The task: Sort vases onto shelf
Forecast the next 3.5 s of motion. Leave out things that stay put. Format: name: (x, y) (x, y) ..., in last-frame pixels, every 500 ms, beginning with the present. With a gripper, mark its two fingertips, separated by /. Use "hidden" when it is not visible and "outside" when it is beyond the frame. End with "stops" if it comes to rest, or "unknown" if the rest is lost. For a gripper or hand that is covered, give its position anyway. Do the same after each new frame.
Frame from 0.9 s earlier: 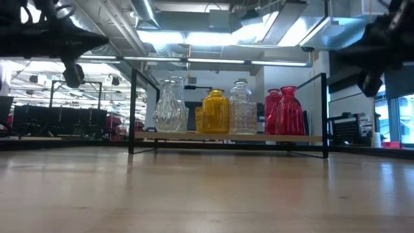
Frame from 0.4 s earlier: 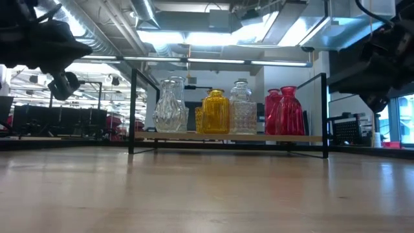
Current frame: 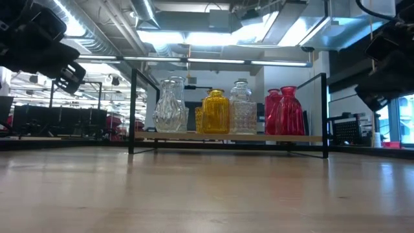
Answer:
robot's right gripper: (362, 89)/(362, 89) (347, 90)/(347, 90) stops

